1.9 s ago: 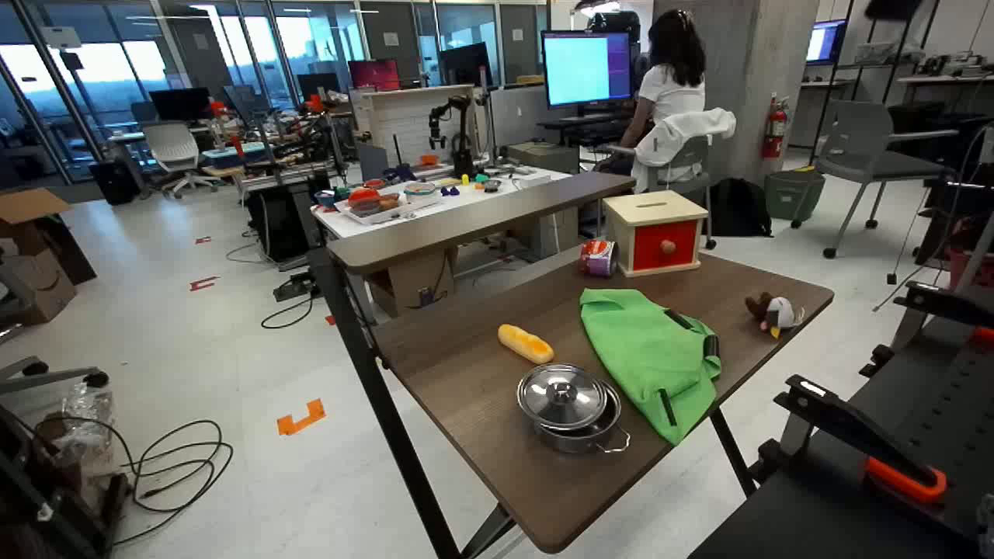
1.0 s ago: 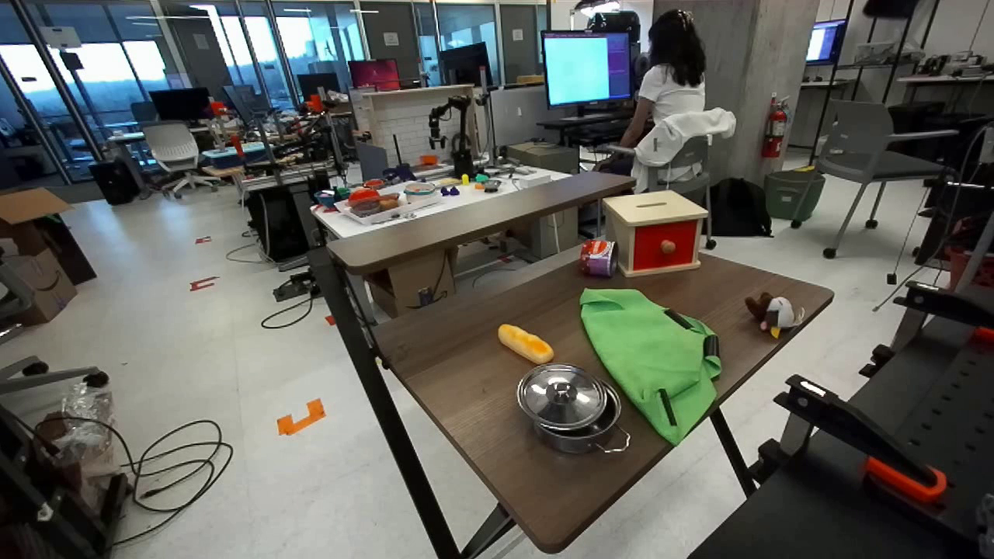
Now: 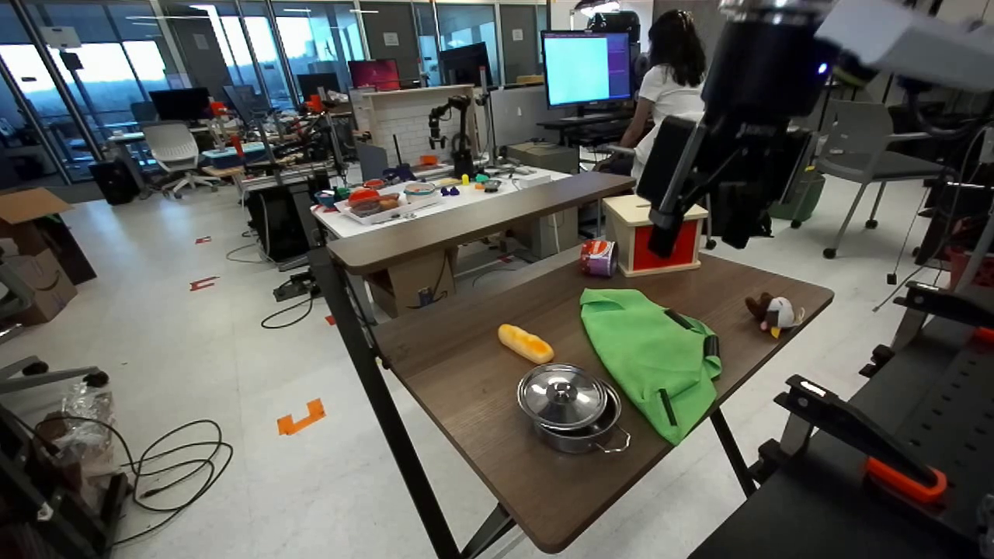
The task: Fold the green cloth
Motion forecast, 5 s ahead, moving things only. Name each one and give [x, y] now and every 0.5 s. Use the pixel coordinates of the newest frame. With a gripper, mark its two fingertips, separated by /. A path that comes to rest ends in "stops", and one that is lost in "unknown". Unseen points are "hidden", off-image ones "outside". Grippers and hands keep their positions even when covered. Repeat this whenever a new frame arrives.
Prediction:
gripper: [730, 244]/[662, 253] [701, 263]/[641, 276] [702, 285]/[648, 304] [720, 295]/[667, 314] [727, 304]/[675, 324] [716, 311]/[677, 327] [696, 323]/[686, 327] [695, 324]/[686, 329] [703, 312]/[666, 331] [702, 310]/[657, 334] [693, 301]/[656, 319]

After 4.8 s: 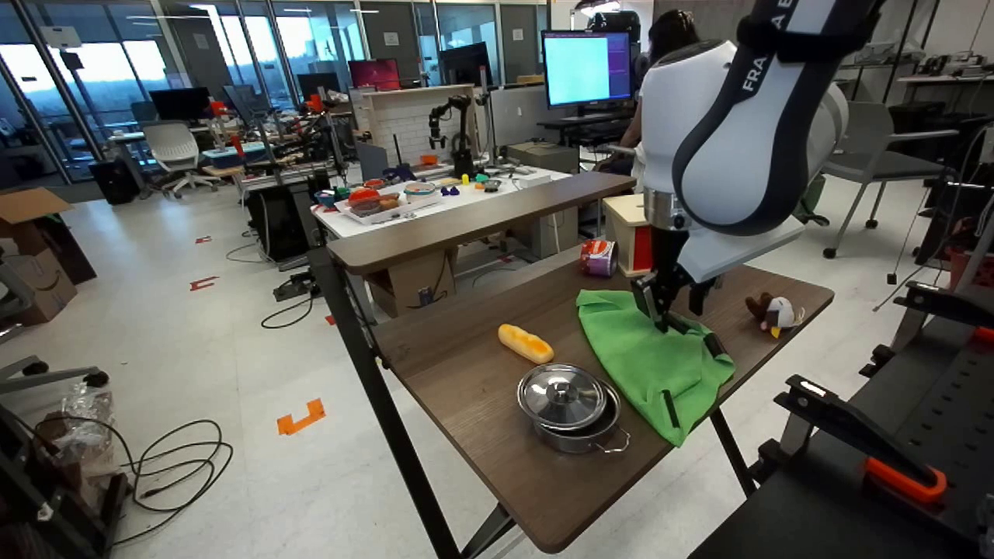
gripper: [695, 312]/[663, 328] [692, 291]/[645, 314] [689, 308]/[651, 328] [672, 318]/[660, 325] [669, 318]/[663, 322] [681, 295]/[649, 313] [703, 287]/[657, 314] [720, 294]/[675, 322] stops

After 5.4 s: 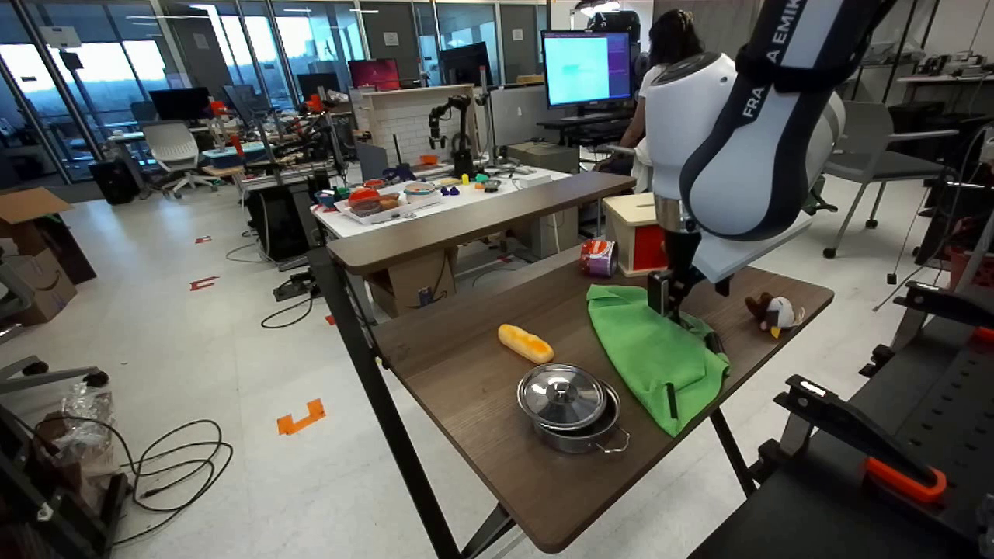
green cloth: [659, 351] [659, 350] [659, 350] [661, 348] [667, 344] [667, 339] [661, 325] [648, 314] [612, 316] [612, 345] [627, 359]
gripper: [720, 293]/[676, 322] [710, 297]/[676, 318] [713, 290]/[668, 318] [707, 297]/[670, 320] [691, 309]/[680, 316] [686, 312]/[684, 313] [675, 287]/[673, 288] [645, 243]/[643, 245] [601, 246]/[599, 247] [598, 314]/[595, 316] [655, 348]/[652, 350]

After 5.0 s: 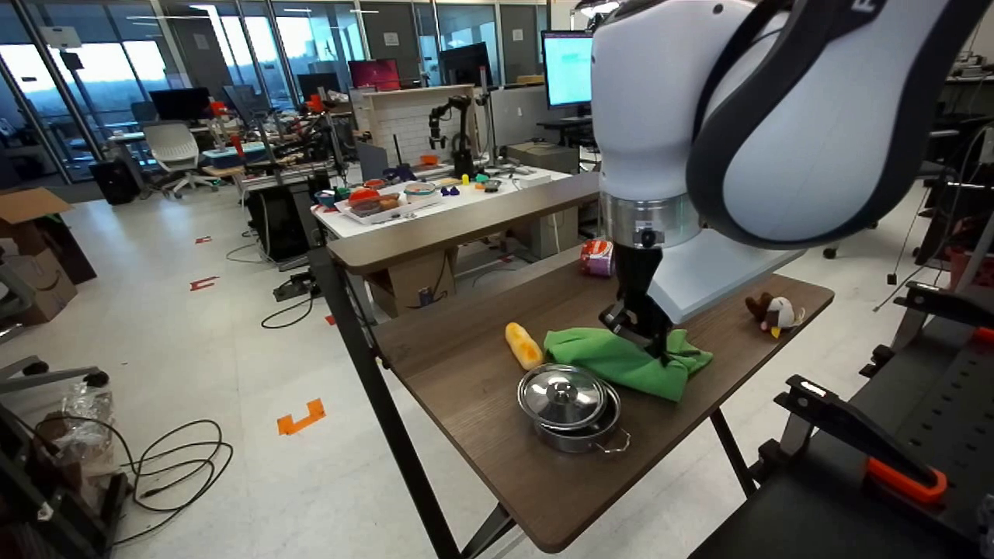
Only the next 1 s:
green cloth: [627, 359] [654, 360] [651, 357]
gripper: [655, 348]/[652, 350] [702, 354]/[687, 364] [719, 313]/[673, 340]

